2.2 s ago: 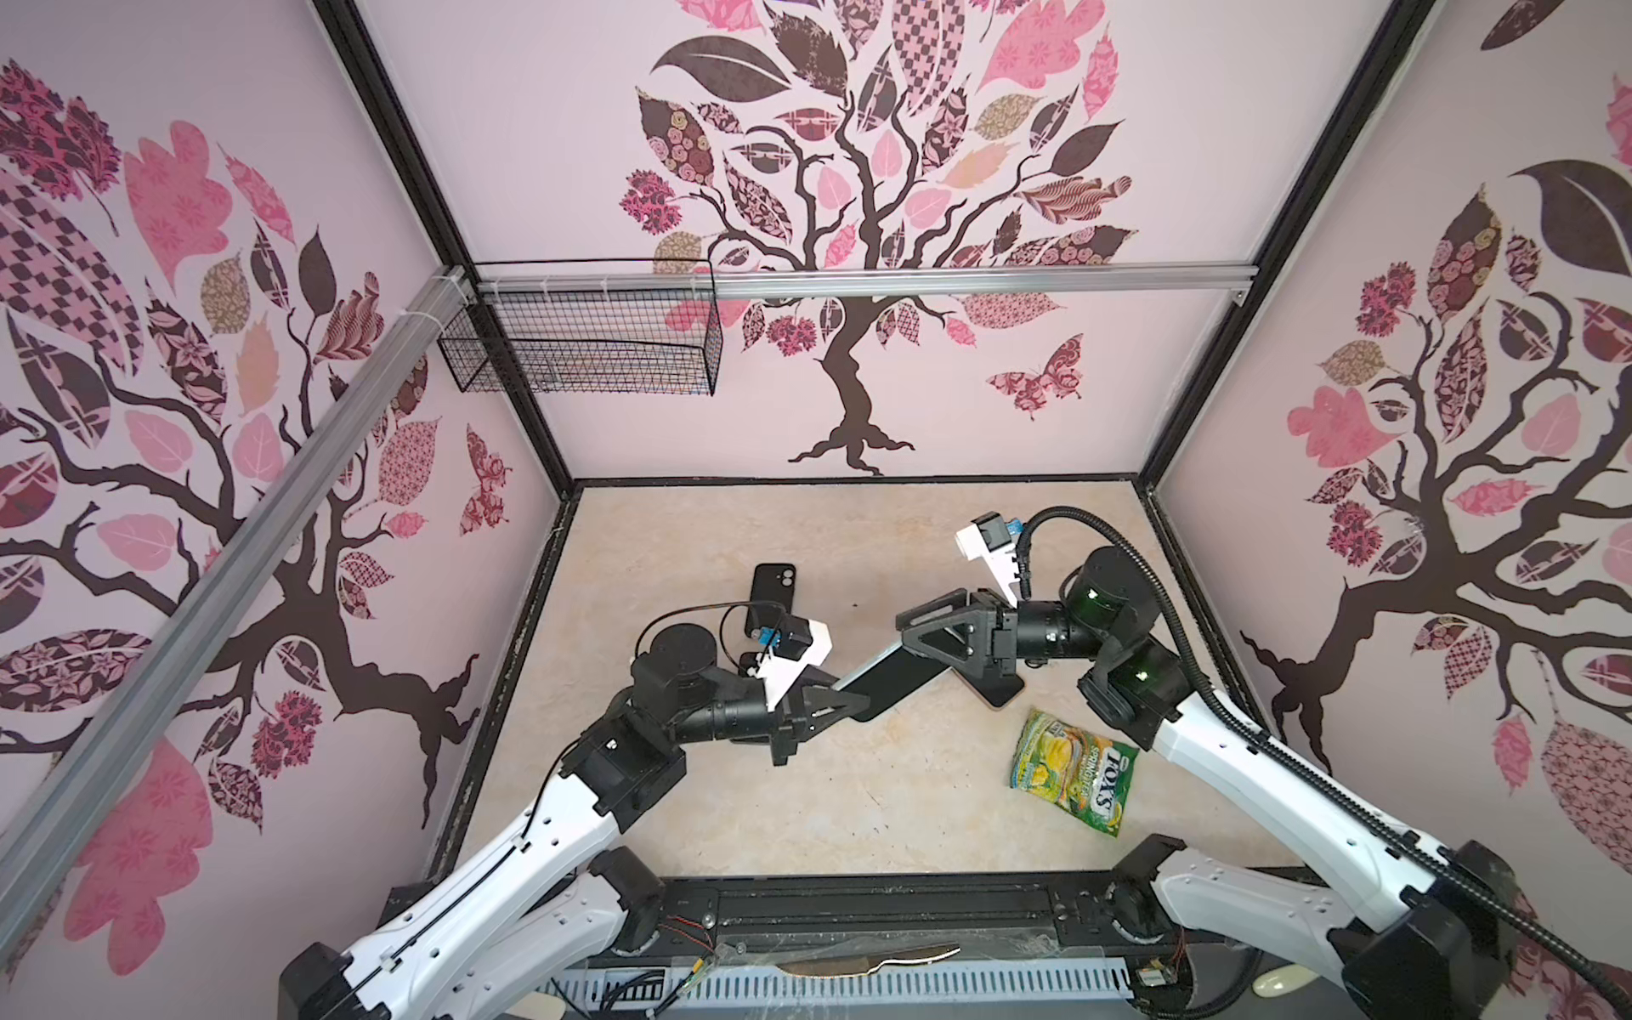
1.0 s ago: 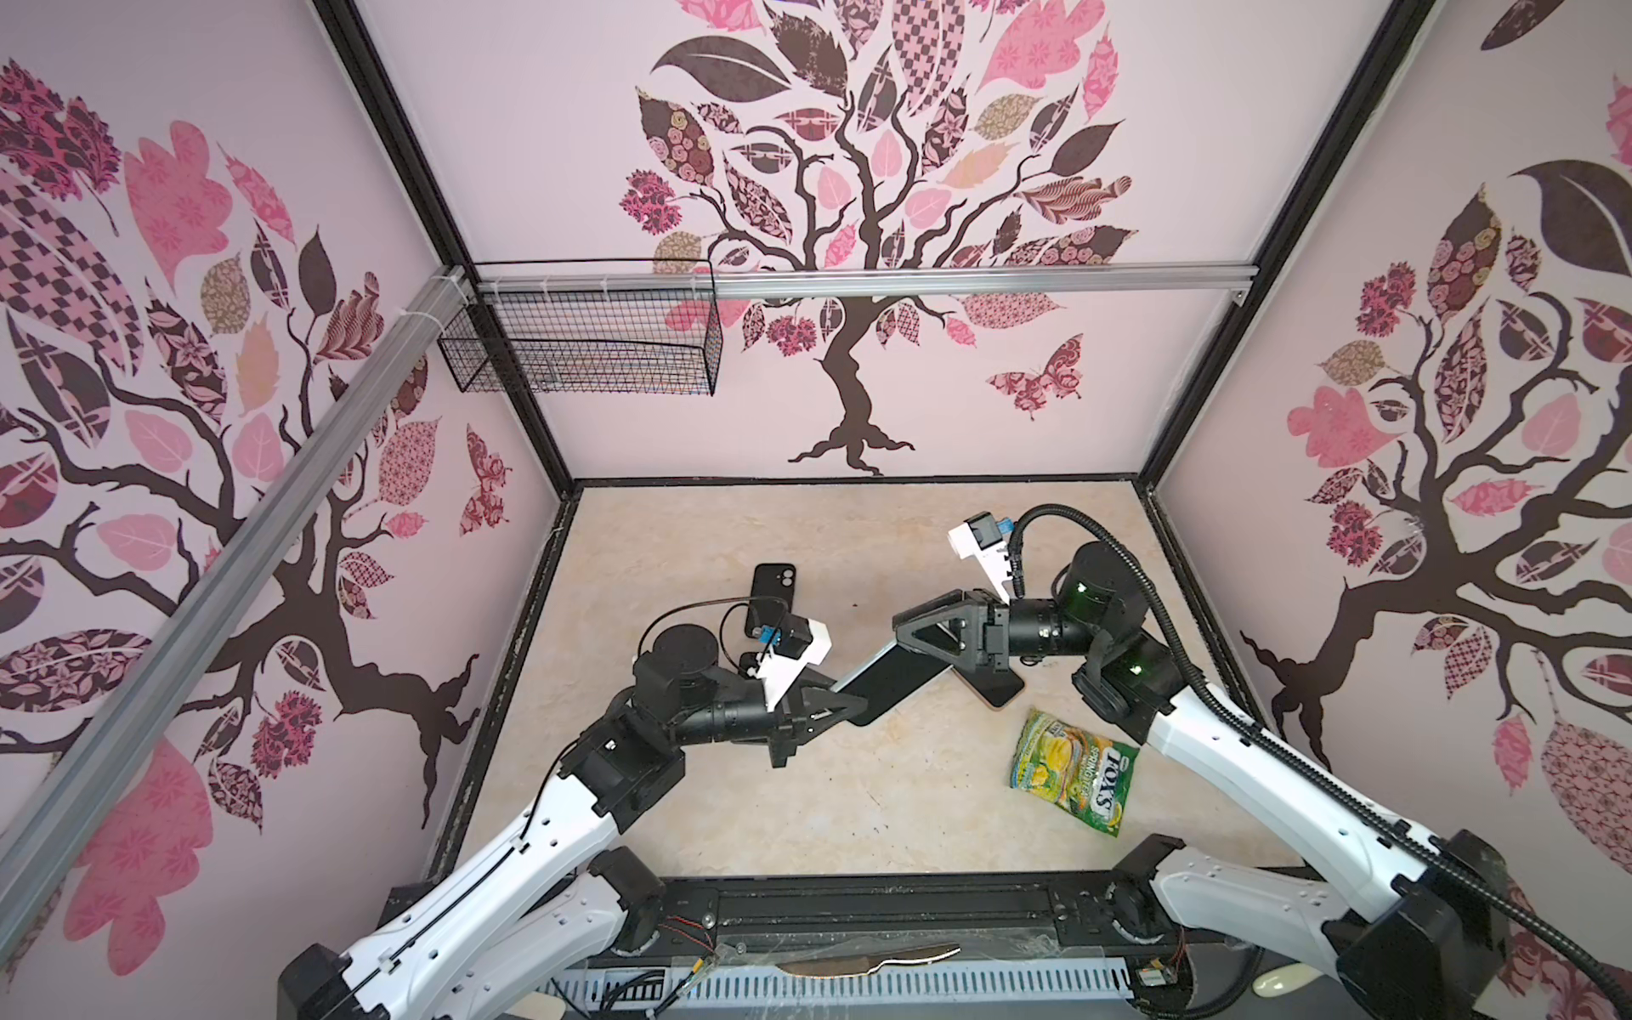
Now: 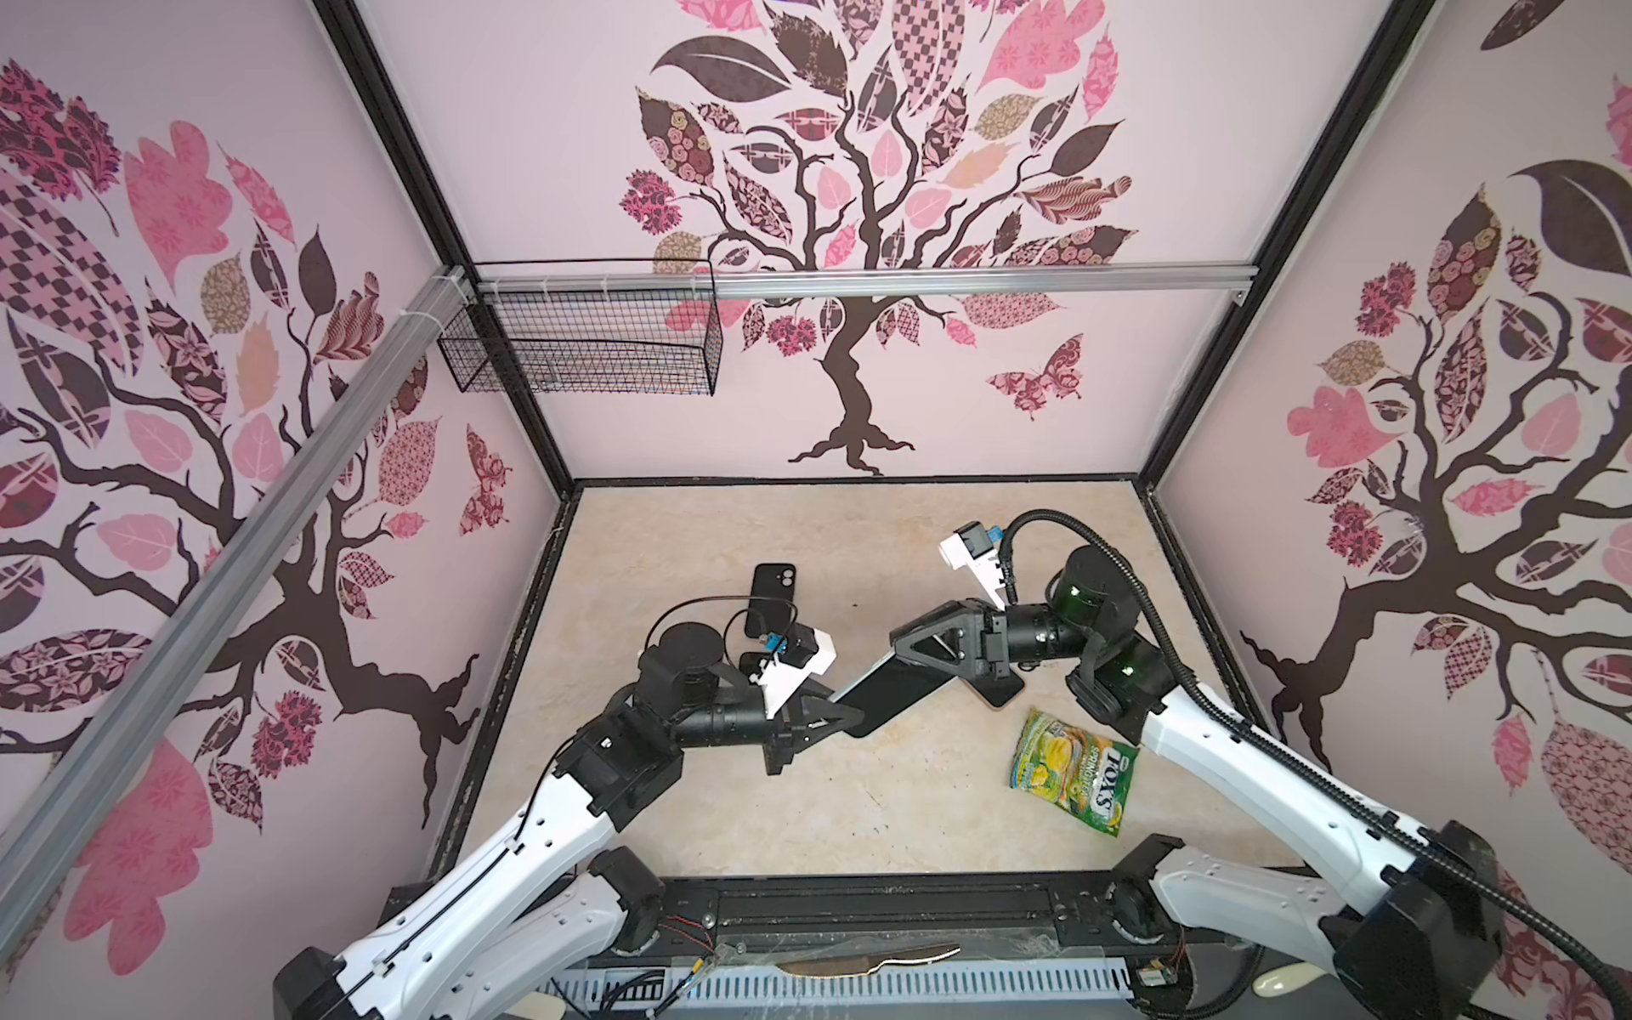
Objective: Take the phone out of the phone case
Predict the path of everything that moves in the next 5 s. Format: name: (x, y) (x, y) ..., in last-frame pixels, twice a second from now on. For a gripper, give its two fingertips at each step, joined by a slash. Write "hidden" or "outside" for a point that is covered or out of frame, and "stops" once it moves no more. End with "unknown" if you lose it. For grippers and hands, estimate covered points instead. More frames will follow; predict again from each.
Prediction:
pink phone with black screen: (893, 688) (891, 688) (890, 688) (886, 668) (879, 630) (871, 595) (866, 573) (874, 572) (882, 578) (886, 585) (900, 592)
light blue phone case: (890, 686) (889, 685) (888, 684) (884, 666) (878, 629) (871, 595) (866, 573) (874, 572) (882, 578) (886, 585) (901, 592)
robot's left gripper: (859, 709)/(861, 715) (856, 704)/(858, 710) (851, 699)/(854, 706) (848, 685)/(850, 692) (846, 660)/(850, 666) (857, 629)/(860, 632) (856, 615)/(858, 618) (864, 614)/(866, 617) (871, 621)/(873, 624) (874, 624)/(875, 627) (834, 587)/(860, 619)
robot's right gripper: (895, 647)/(891, 640) (896, 648)/(891, 641) (897, 653)/(892, 647) (894, 640)/(891, 636) (938, 608)/(944, 577) (930, 617)/(945, 591) (929, 607)/(922, 593) (905, 607)/(893, 589) (889, 606)/(882, 596) (881, 612)/(879, 608) (900, 625)/(900, 619)

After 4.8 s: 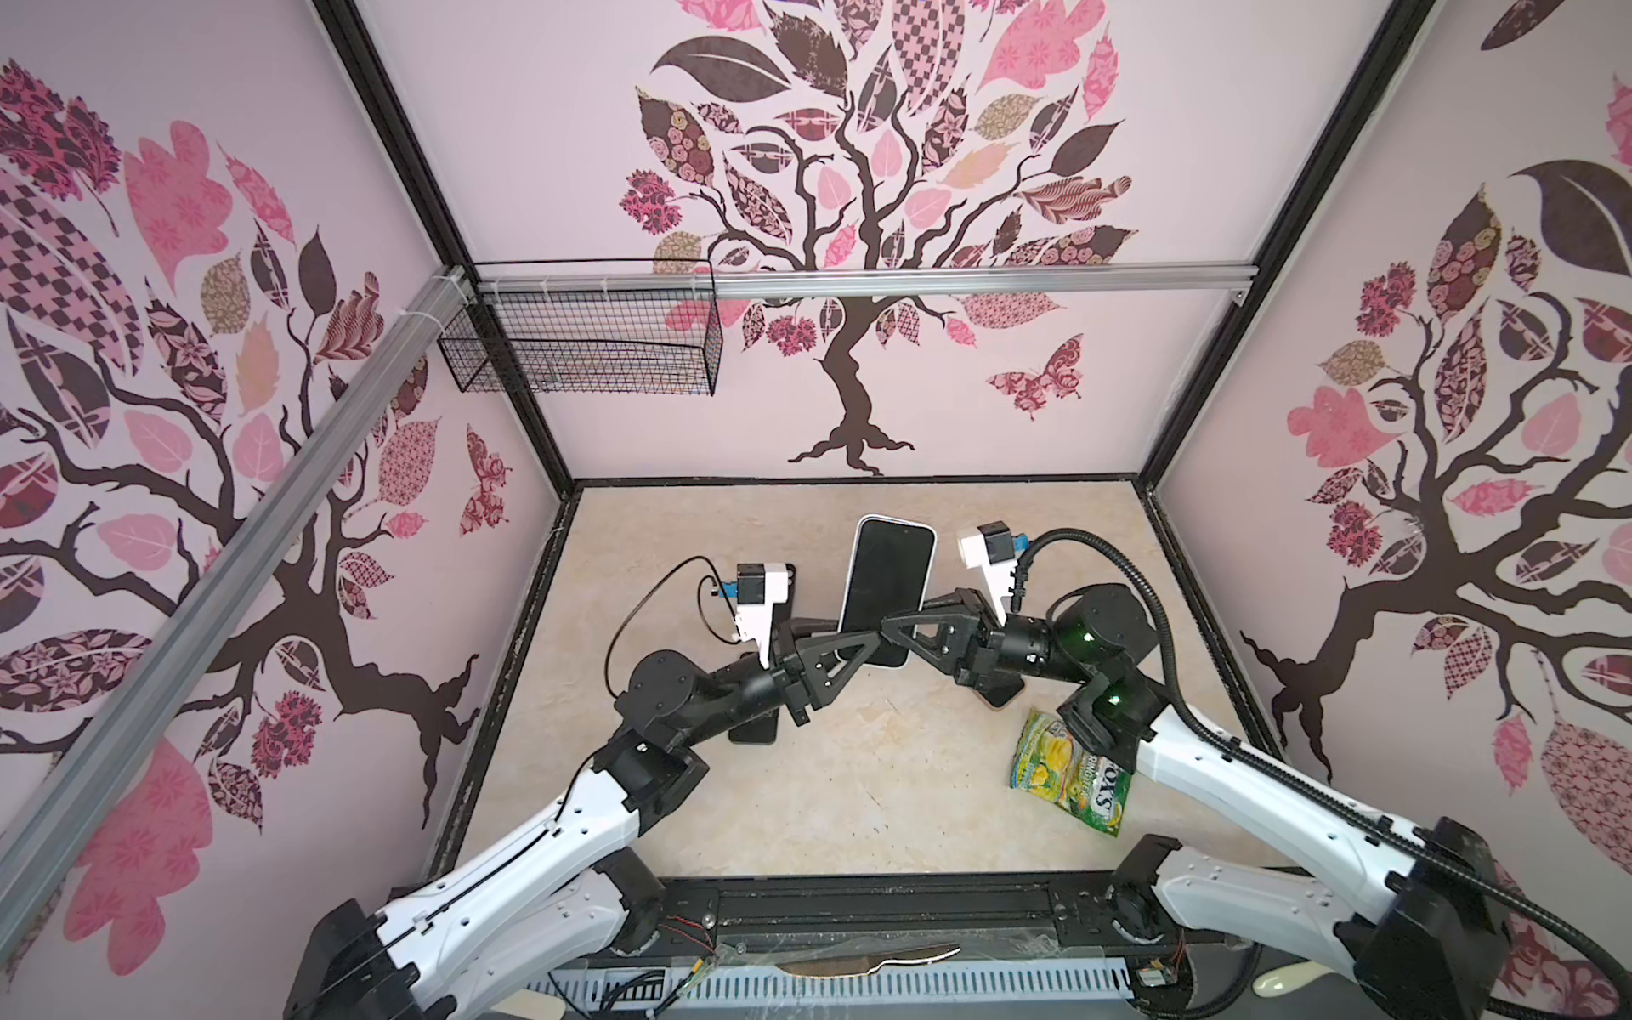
pink phone with black screen: (887, 592) (920, 592) (924, 609) (921, 617) stops
light blue phone case: (887, 592) (922, 592) (925, 607) (921, 616) stops
robot's left gripper: (869, 624)/(876, 637) (830, 579)/(861, 628) (856, 581)/(875, 624) (878, 588)/(889, 619) (883, 590)/(894, 619) stops
robot's right gripper: (885, 621)/(885, 616) (921, 620)/(923, 613) (923, 633)/(927, 625) (923, 639)/(926, 631) (922, 643)/(925, 634) stops

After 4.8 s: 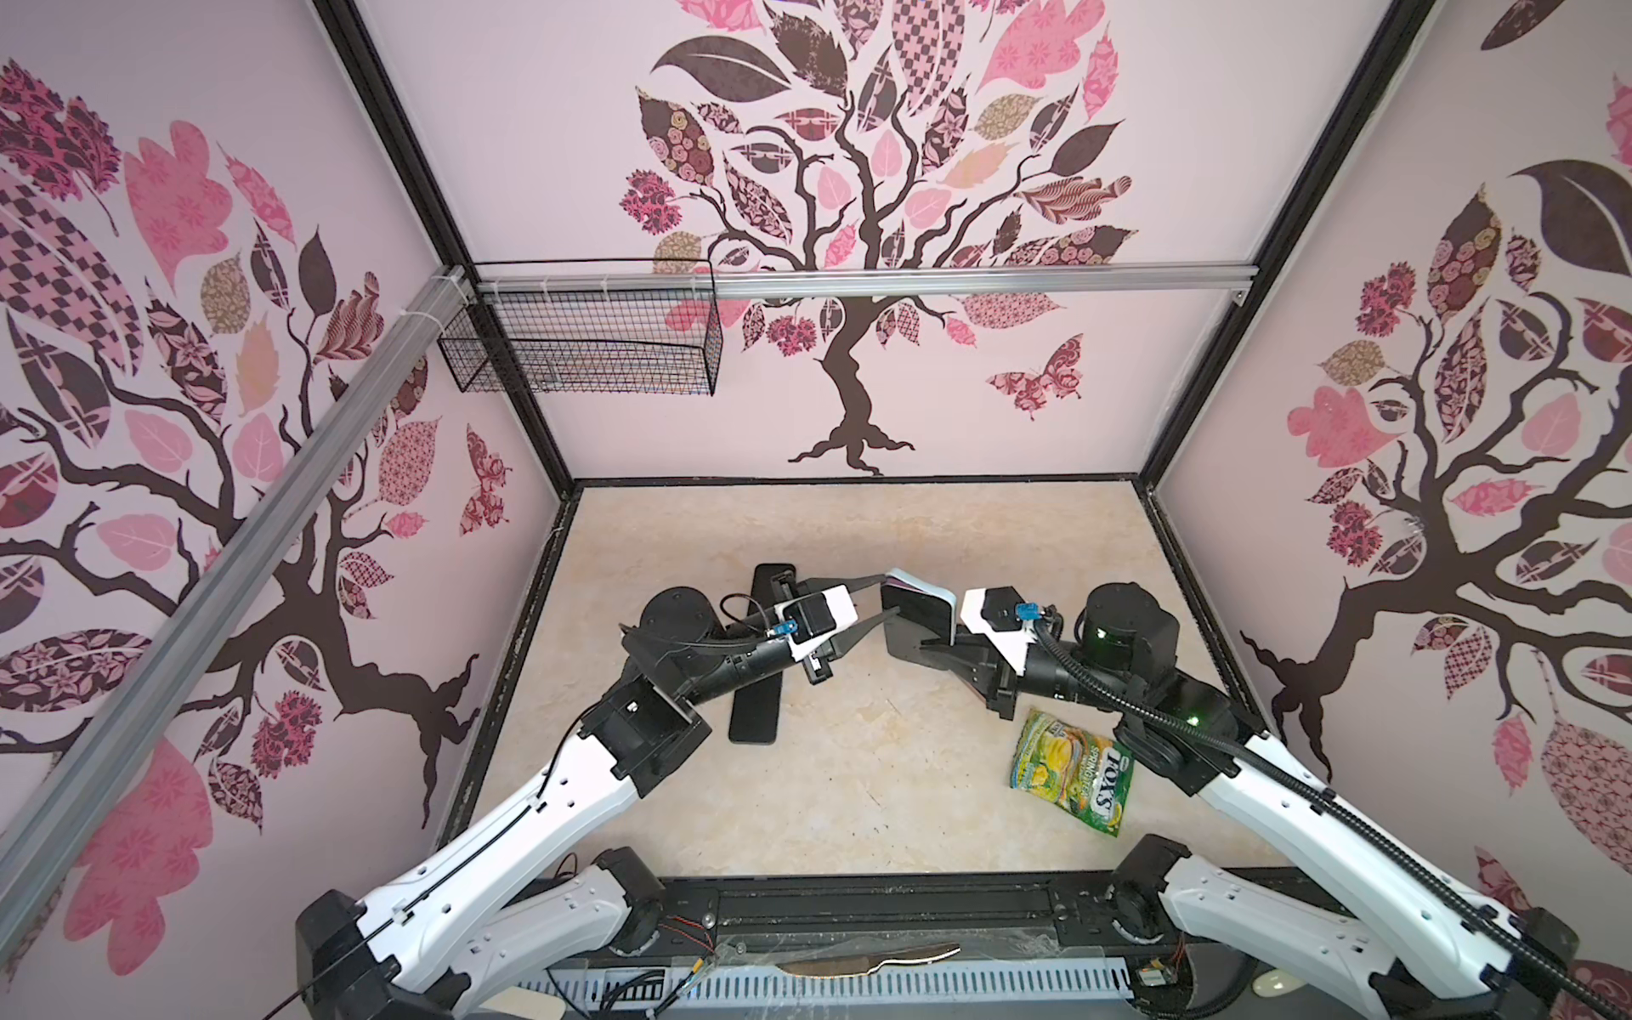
robot's left gripper: (887, 580)/(899, 609) (886, 590)/(897, 620) (892, 608)/(899, 633) (891, 618)/(897, 645) (879, 616)/(891, 663) (884, 625)/(897, 684) (887, 638)/(894, 677) (896, 650)/(898, 659) (887, 632)/(889, 639) stops

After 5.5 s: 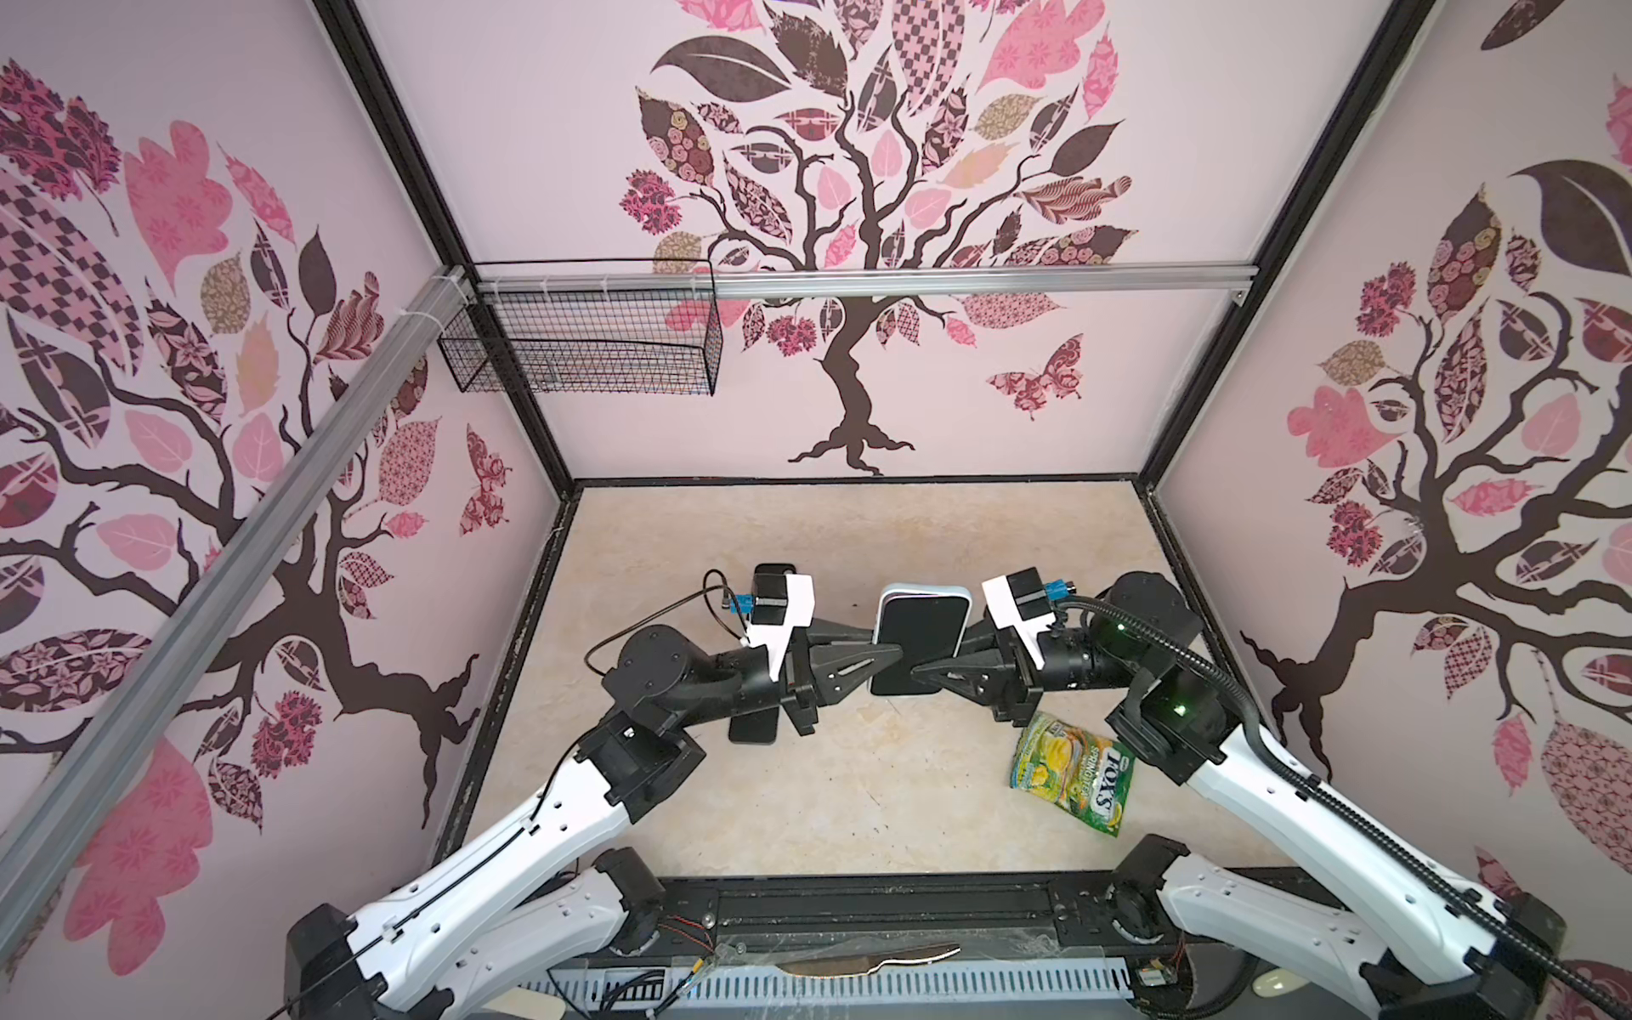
robot's left gripper: (896, 640)/(897, 647) (859, 608)/(878, 651) (872, 608)/(886, 641) (880, 596)/(891, 622) (881, 596)/(893, 623) (880, 594)/(893, 622) (883, 592)/(896, 619) (888, 591)/(902, 622) (895, 611)/(905, 638) (906, 638)/(911, 667) (913, 662)/(915, 685)

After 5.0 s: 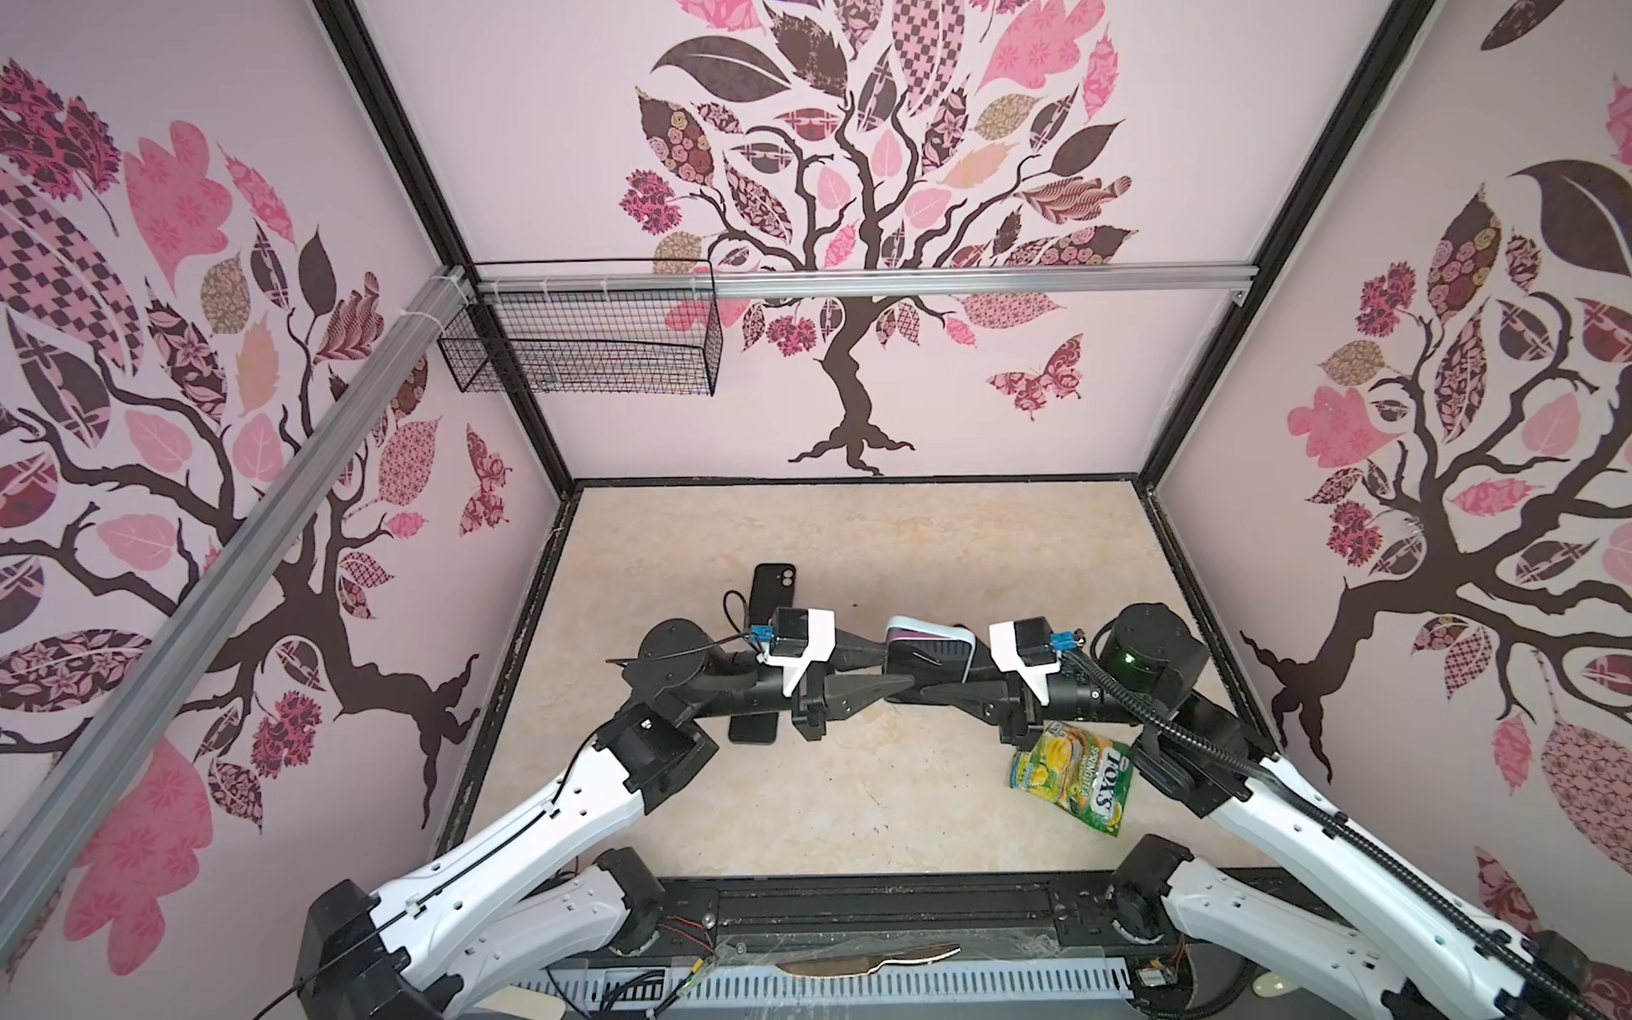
pink phone with black screen: (926, 668) (923, 673) (912, 693) (877, 709) (872, 718) (872, 723) (872, 726) (872, 727) (868, 716) (869, 714) (857, 678)
light blue phone case: (928, 660) (926, 665) (915, 688) (880, 702) (873, 708) (872, 713) (872, 716) (872, 717) (870, 704) (883, 683) (913, 653)
robot's left gripper: (914, 662)/(916, 685) (914, 670)/(915, 678) (909, 690)/(910, 695) (871, 710)/(872, 715) (872, 714)/(872, 719) (869, 719)/(870, 724) (867, 722)/(868, 727) (866, 726)/(867, 731) (864, 713)/(864, 718) (872, 717)/(872, 722) (857, 667)/(859, 671)
robot's right gripper: (922, 689)/(922, 679) (920, 694)/(920, 684) (934, 702)/(935, 658) (926, 685)/(931, 645) (898, 714)/(899, 679) (889, 704)/(893, 673) (889, 708)/(892, 677) (880, 711)/(883, 686) (881, 695)/(882, 687) (906, 655)/(909, 650) (946, 629)/(952, 627)

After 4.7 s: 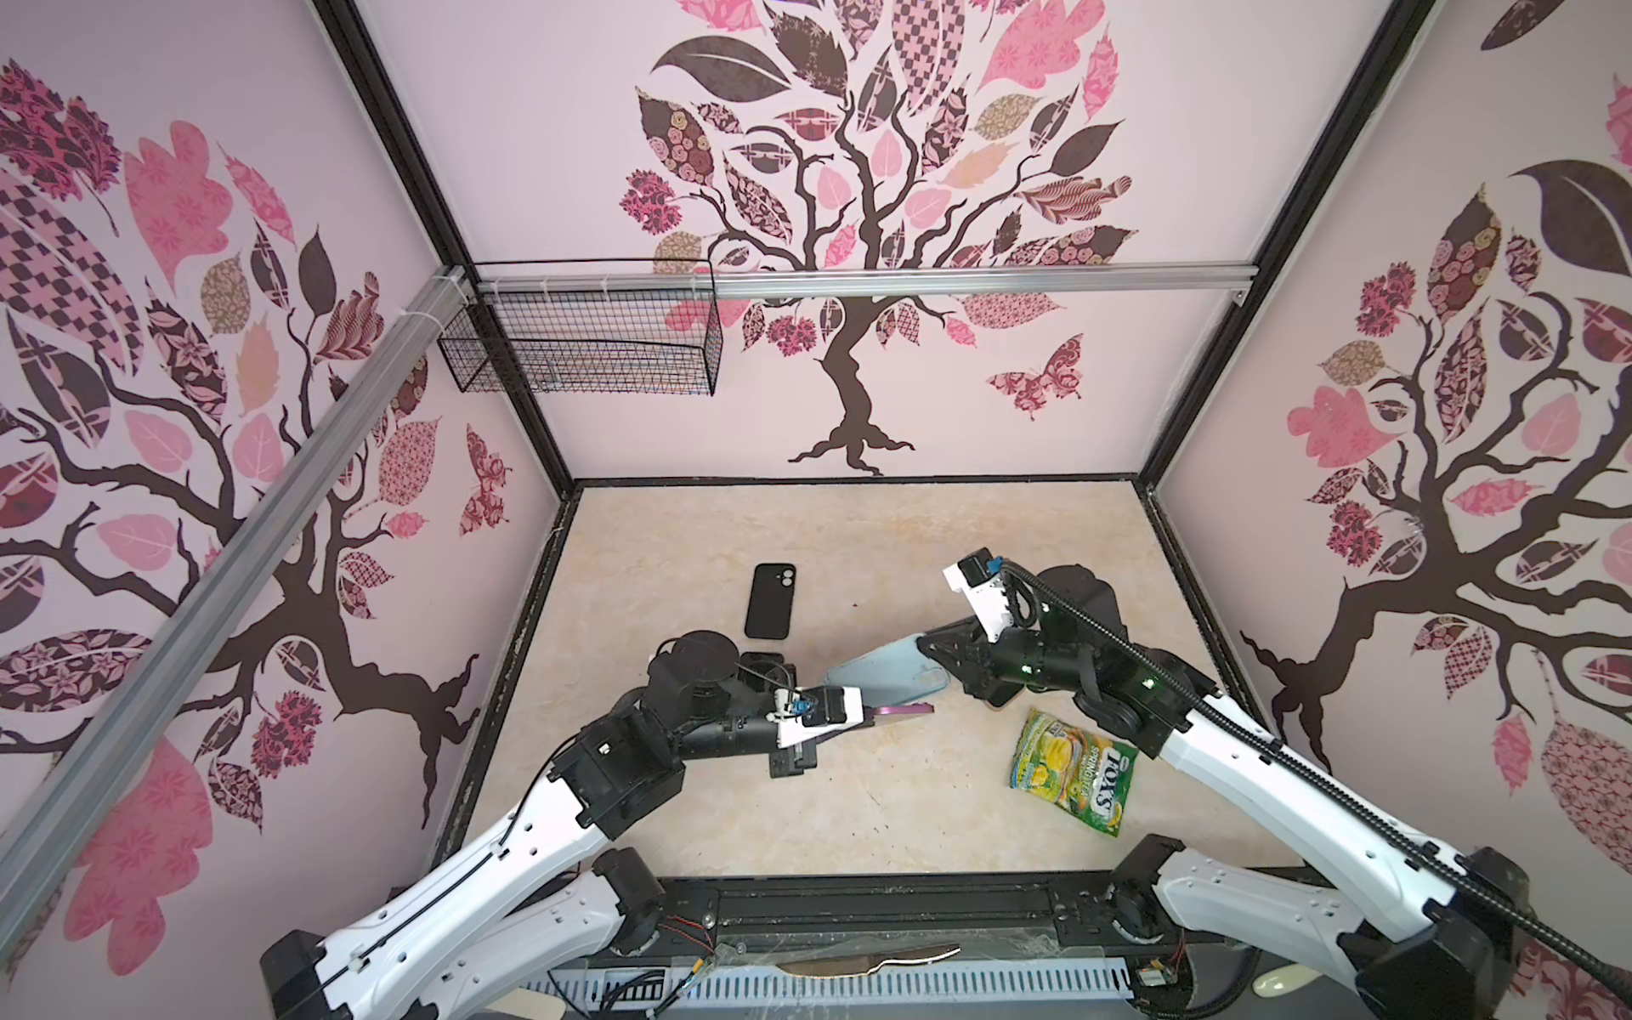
pink phone with black screen: (870, 714) (847, 676) (819, 686) stops
light blue phone case: (890, 673) (926, 648) (923, 668) (918, 667) (913, 666) (905, 673) (903, 686) stops
robot's left gripper: (871, 713)/(871, 719) (845, 661)/(848, 664) (817, 668)/(820, 668) (828, 674)/(831, 674) (819, 664)/(822, 664) (816, 680)/(818, 679) stops
robot's right gripper: (919, 643)/(923, 639) (958, 626)/(964, 625) (949, 643)/(955, 643) (936, 654)/(941, 653) (946, 640)/(951, 641) (940, 647)/(945, 649) (936, 660)/(941, 662) stops

